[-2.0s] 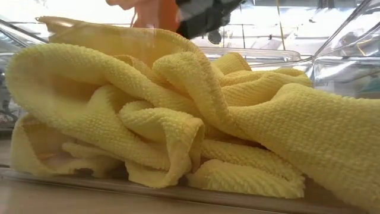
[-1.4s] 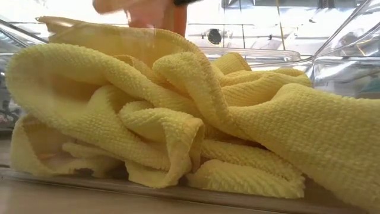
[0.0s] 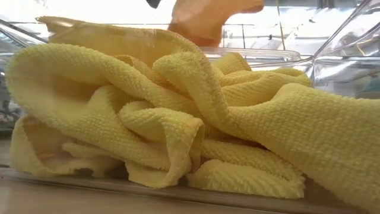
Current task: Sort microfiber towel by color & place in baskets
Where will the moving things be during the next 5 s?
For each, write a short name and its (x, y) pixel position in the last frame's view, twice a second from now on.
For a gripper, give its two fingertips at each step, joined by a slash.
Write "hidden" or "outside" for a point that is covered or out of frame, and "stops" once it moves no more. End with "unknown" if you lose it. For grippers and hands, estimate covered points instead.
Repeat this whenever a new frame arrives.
orange microfiber towel: (207, 15) (219, 17) (224, 17) (221, 17) (205, 15) (201, 17) (198, 18) (192, 17) (186, 17) (184, 17) (191, 17)
robot's left gripper: outside outside outside outside outside outside outside outside outside outside (189, 2)/outside

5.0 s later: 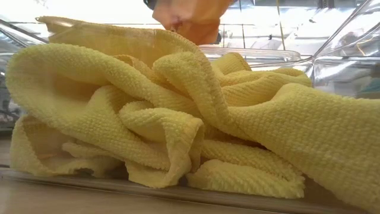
orange microfiber towel: (191, 17) (194, 14) (197, 14) (199, 14) (199, 14) (194, 15) (199, 20) (214, 27) hidden hidden hidden
robot's left gripper: (189, 2)/outside outside outside outside outside outside outside (180, 9)/(175, 2) (175, 22)/(170, 10) (186, 20)/(185, 7) outside
robot's right gripper: outside outside outside outside outside outside outside (213, 17)/(214, 17) (235, 58)/(236, 58) (234, 67)/(239, 70) (234, 38)/(238, 45)

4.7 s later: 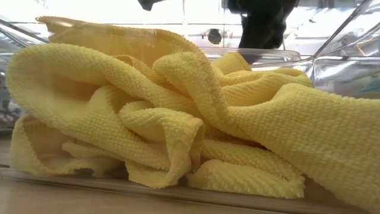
robot's left gripper: (190, 0)/outside outside outside outside (107, 18)/(107, 18) (102, 42)/(102, 42) (95, 53)/(95, 53) (92, 52)/(92, 52) (94, 48)/(94, 48) (94, 52)/(94, 52) (97, 58)/(96, 58)
robot's right gripper: (236, 65)/(241, 69) (250, 8)/(246, 15) outside (308, 7)/(308, 7) (299, 26)/(299, 26) (297, 37)/(297, 37) (302, 50)/(302, 50) (306, 48)/(305, 48) (307, 53)/(307, 53) (315, 41)/(315, 41) (317, 34)/(317, 34)

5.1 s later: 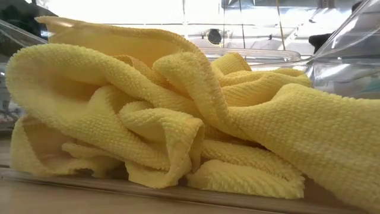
robot's left gripper: (97, 58)/(97, 58) (97, 59)/(97, 59) (98, 60)/(98, 60) (92, 52)/(92, 52) (96, 52)/(96, 52) (101, 58)/(101, 58) stops
robot's right gripper: (311, 37)/(311, 37) (309, 46)/(309, 46) stops

